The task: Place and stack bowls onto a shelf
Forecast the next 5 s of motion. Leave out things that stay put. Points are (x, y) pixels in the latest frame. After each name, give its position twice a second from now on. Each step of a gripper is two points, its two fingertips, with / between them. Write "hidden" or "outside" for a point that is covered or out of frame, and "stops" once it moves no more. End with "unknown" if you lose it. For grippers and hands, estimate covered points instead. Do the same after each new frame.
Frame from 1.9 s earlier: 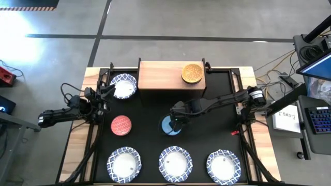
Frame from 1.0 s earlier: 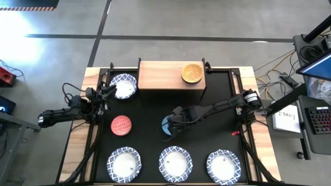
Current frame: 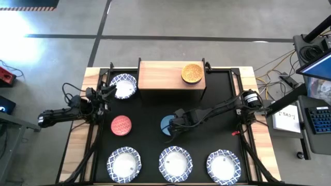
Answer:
blue bowl: (170, 126) (170, 129) (169, 131) (166, 128) (172, 106) (185, 82) (191, 72) stops
right gripper: (171, 131)/(173, 135) (171, 134)/(174, 137) (171, 136)/(173, 138) (169, 131)/(171, 133) (176, 109)/(178, 111) (187, 87)/(190, 89) (191, 78)/(194, 80) (192, 77)/(194, 79) (191, 78)/(194, 80) (190, 78)/(197, 81) (194, 75)/(200, 79)

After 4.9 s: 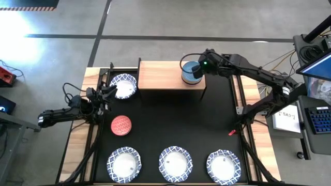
red patterned bowl: (121, 126) (121, 126) (121, 126) (121, 126) (121, 126) (121, 126) (121, 126) (121, 126) (121, 126) (131, 129) (152, 128)
left gripper: (116, 85)/(116, 89) (116, 85)/(116, 89) (116, 85)/(116, 89) (125, 91)/(125, 95) (128, 101)/(125, 106) (128, 112)/(123, 119) (128, 122)/(120, 130) (124, 124)/(117, 132) (121, 126)/(117, 130) (128, 130)/(126, 132) (146, 131)/(144, 134)
right gripper: (193, 75)/(200, 79) (194, 74)/(199, 81) (195, 77)/(200, 84) (196, 81)/(200, 87) (197, 82)/(201, 88) (199, 82)/(202, 89) (201, 82)/(204, 89) (202, 83)/(205, 90) (202, 83)/(205, 90) (201, 85)/(204, 92) (196, 95)/(200, 103)

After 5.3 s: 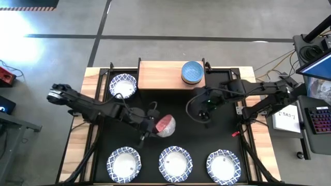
red patterned bowl: (165, 126) (172, 137) (172, 137) (173, 137) (174, 137) (174, 135) (172, 132) (171, 128) (171, 125) (171, 123) (172, 122)
left gripper: (158, 131)/(156, 134) (162, 139)/(160, 142) (162, 138)/(160, 141) (163, 136)/(161, 139) (165, 135)/(162, 137) (165, 131)/(162, 134) (164, 128)/(161, 130) (163, 123)/(161, 126) (165, 121)/(161, 123) (165, 118)/(161, 120) (165, 116)/(160, 120)
right gripper: (191, 104)/(195, 112) (184, 118)/(190, 125) (181, 124)/(189, 130) (180, 126)/(188, 132) (180, 128)/(189, 134) (179, 128)/(186, 137) (177, 125)/(184, 135) (176, 120)/(183, 131) (176, 119)/(182, 129) (176, 117)/(182, 128) (175, 118)/(179, 127)

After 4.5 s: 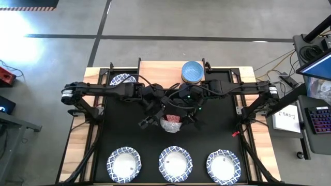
red patterned bowl: (171, 123) (172, 122) (173, 120) (174, 114) (176, 106) (177, 97) (190, 72) (194, 68) stops
left gripper: (165, 118)/(161, 120) (165, 116)/(160, 120) (165, 114)/(159, 120) (164, 113)/(157, 119) (161, 111)/(155, 118) (159, 110)/(153, 116) (159, 108)/(154, 115) (159, 107)/(154, 114) (159, 107)/(154, 114) (160, 107)/(154, 115) (155, 109)/(150, 116)
right gripper: (176, 117)/(182, 128) (175, 118)/(179, 127) (175, 118)/(177, 126) (175, 114)/(177, 122) (177, 108)/(179, 114) (179, 101)/(180, 106) (189, 79)/(190, 82) (191, 76)/(193, 79) (190, 76)/(194, 80) (190, 75)/(195, 80) (192, 74)/(197, 80)

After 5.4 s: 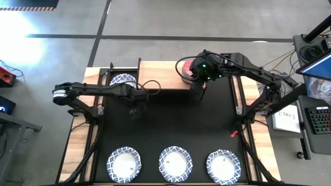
blue-rimmed white plate: (123, 86) (123, 86) (123, 86) (123, 86) (123, 86) (123, 86) (123, 86) (123, 86) (126, 85) (120, 75) (119, 58)
left gripper: (145, 110)/(140, 115) (134, 101)/(129, 107) (133, 90)/(128, 96) (130, 82)/(123, 88) (128, 83)/(115, 88) (124, 86)/(111, 90) (120, 88)/(111, 91) (117, 91)/(113, 93) (121, 89)/(117, 91) (117, 79)/(114, 81) (117, 61)/(114, 63)
right gripper: (192, 76)/(198, 83) (193, 78)/(199, 84) (193, 78)/(199, 84) (193, 79)/(199, 85) (195, 81)/(200, 87) (197, 82)/(202, 88) (198, 83)/(203, 88) (199, 83)/(204, 89) stops

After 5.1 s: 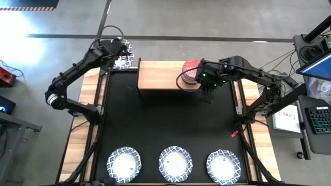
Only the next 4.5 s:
blue-rimmed white plate: (119, 54) (145, 62) (156, 72) (156, 73) (156, 77) stops
left gripper: (117, 57)/(114, 59) (142, 65)/(140, 67) (149, 72)/(147, 75) (149, 72)/(147, 75) (150, 67)/(147, 72) (149, 73)/(145, 80) (155, 86)/(152, 91) (155, 90)/(152, 95) (156, 93)/(152, 98) (155, 94)/(151, 99)
right gripper: (200, 84)/(205, 90) (201, 89)/(206, 94) (201, 97)/(206, 102) (201, 98)/(206, 104) (201, 98)/(206, 104) (200, 105)/(206, 111) (205, 136)/(212, 142) (203, 150)/(211, 154) (201, 163)/(210, 166) (203, 167)/(213, 169)

